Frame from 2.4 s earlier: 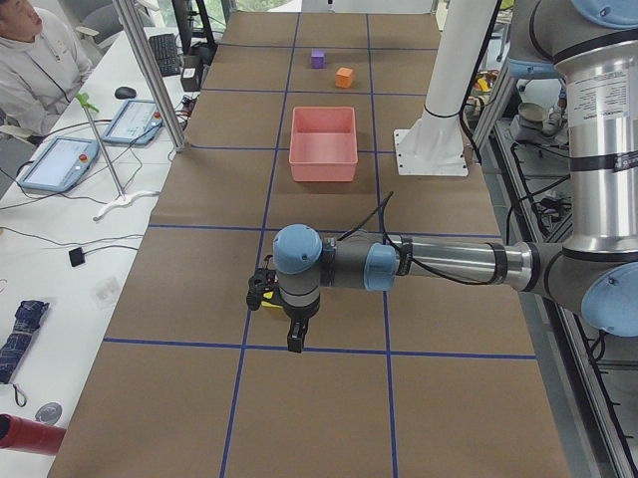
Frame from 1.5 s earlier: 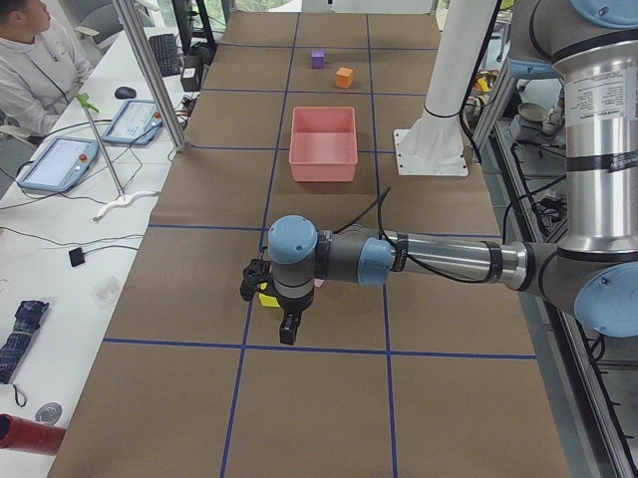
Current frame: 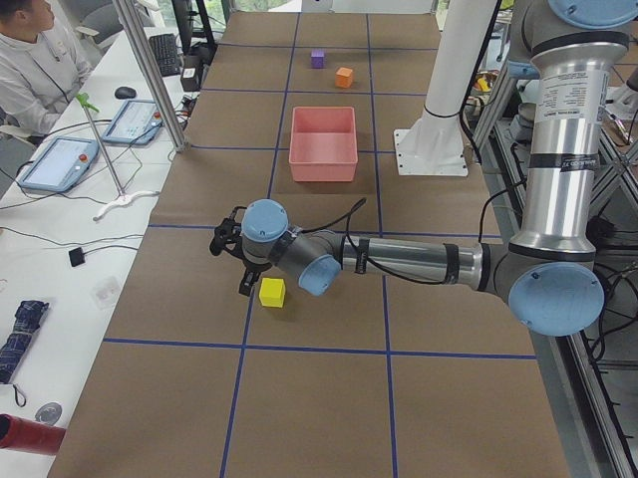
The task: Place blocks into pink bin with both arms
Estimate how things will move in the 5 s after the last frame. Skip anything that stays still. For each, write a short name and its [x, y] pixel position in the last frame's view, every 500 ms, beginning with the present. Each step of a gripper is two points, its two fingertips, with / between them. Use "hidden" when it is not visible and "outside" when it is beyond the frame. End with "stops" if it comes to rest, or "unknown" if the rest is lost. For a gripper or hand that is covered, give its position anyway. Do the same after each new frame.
yellow block: [272, 293] [272, 293] [272, 293] [272, 293] [272, 287] [278, 229] [283, 171] [296, 147] [315, 152] stops
robot's left gripper: [249, 288]/[263, 258] [262, 293]/[271, 266] [265, 299]/[273, 273] [267, 304]/[276, 280] [268, 297]/[275, 281] [256, 246]/[262, 231] [269, 173]/[272, 160] [302, 140]/[302, 128] [313, 132]/[317, 116] [288, 154]/[299, 139] [276, 163]/[289, 148]
robot's right gripper: [317, 3]/outside [316, 3]/outside [316, 3]/outside [317, 4]/outside [317, 4]/outside [317, 4]/outside [315, 4]/outside [313, 9]/[313, 2] [313, 17]/[314, 10] [316, 29]/[320, 22] [325, 57]/[331, 48]

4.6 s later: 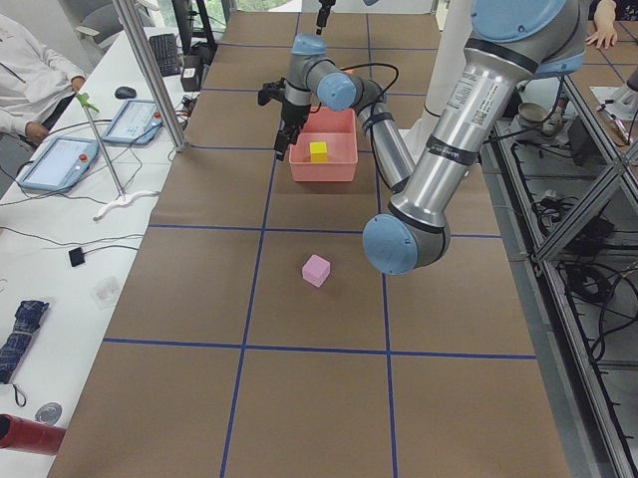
orange block: [344, 78] [344, 78] [344, 78] [344, 78] hidden hidden hidden [317, 87] [314, 118] [310, 132] [306, 133]
robot's left gripper: [281, 159]/[293, 145] [275, 163]/[289, 148] [276, 163]/[289, 148] [277, 163]/[290, 148] [277, 163]/[290, 148] [277, 163]/[290, 149] [276, 170]/[290, 155] [276, 202]/[292, 185] [279, 243]/[297, 224] [291, 269]/[307, 247] [297, 279]/[312, 256]
robot's right gripper: [318, 36]/[322, 28] [329, 62]/[334, 52] [337, 71]/[342, 62] [337, 77]/[342, 68] [340, 82]/[344, 72] [339, 82]/[342, 75] [323, 83]/[327, 77] [310, 89]/[315, 82] [310, 103]/[315, 94] [307, 96]/[310, 83] [294, 68]/[295, 57]

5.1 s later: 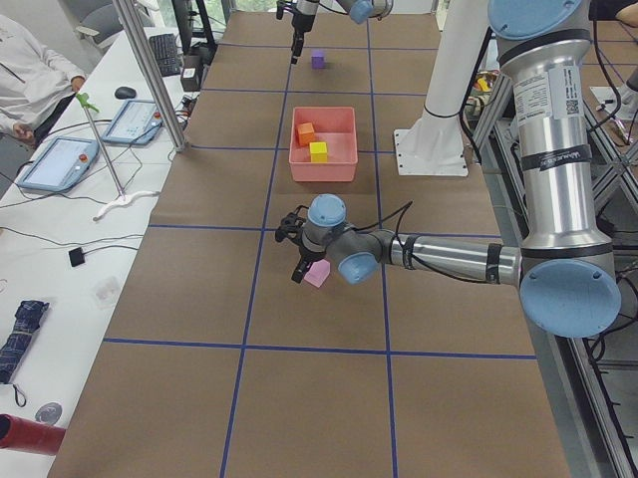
pink block: [316, 271] [316, 271] [316, 271] [316, 269] [316, 260] [314, 240] [305, 179] [317, 132] [328, 124] [336, 131] [338, 133]
robot's left gripper: [298, 279]/[313, 256] [306, 276]/[321, 255] [309, 279]/[324, 259] [313, 282]/[328, 262] [317, 280]/[329, 264] [315, 255]/[325, 243] [308, 189]/[315, 177] [321, 138]/[325, 126] [336, 119]/[339, 109] [338, 113]/[341, 98] [321, 128]/[329, 113]
robot's right gripper: [293, 65]/[293, 53] [290, 48]/[289, 37] [292, 44]/[289, 33] [295, 43]/[292, 32] [297, 40]/[293, 29] [300, 30]/[295, 19] [308, 27]/[302, 16] [316, 32]/[311, 23] [316, 34]/[313, 25] [315, 39]/[313, 30] [317, 53]/[316, 44]

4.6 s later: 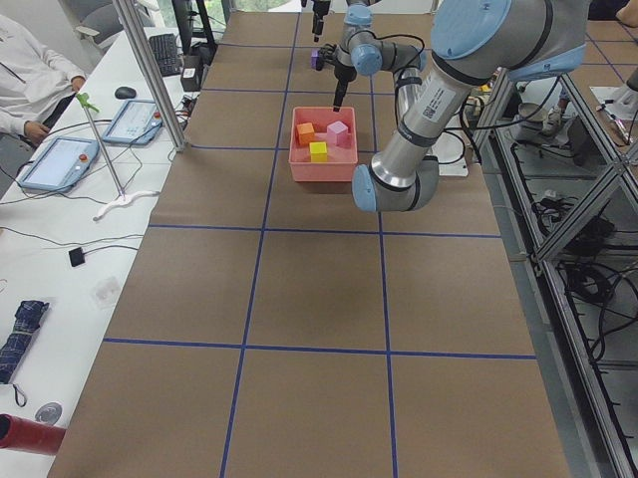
purple block: [317, 59] [317, 59] [317, 59] [317, 59] [309, 60] [300, 61] [291, 62] [298, 79] [309, 101] [324, 133] [329, 142]
robot's left gripper: [335, 112]/[340, 97] [318, 131]/[327, 116] [317, 134]/[325, 119] [316, 134]/[325, 120] [312, 135]/[322, 121] [288, 160]/[301, 145] [271, 210]/[285, 192] [262, 242]/[276, 219] [263, 245]/[276, 222] [263, 245]/[276, 222] [263, 251]/[276, 228]
robot's right gripper: [316, 43]/[314, 35] [318, 56]/[317, 47] [317, 60]/[316, 52] [318, 65]/[317, 56] [316, 65]/[315, 60] [303, 65]/[303, 60] [289, 65]/[291, 60] [291, 82]/[295, 77] [305, 104]/[309, 97] [312, 112]/[318, 103] [303, 98]/[307, 86]

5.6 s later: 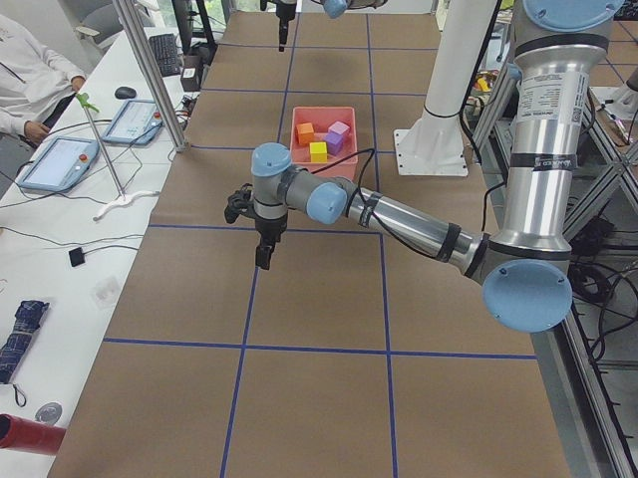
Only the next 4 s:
robot's left gripper: [265, 268]/[276, 243] [279, 293]/[288, 263] [293, 319]/[298, 285] [303, 329]/[307, 295] [308, 333]/[309, 297] stops
robot's right gripper: [281, 53]/[281, 41] [284, 27]/[281, 16] [301, 11]/[297, 2] [317, 7]/outside [320, 5]/outside stops

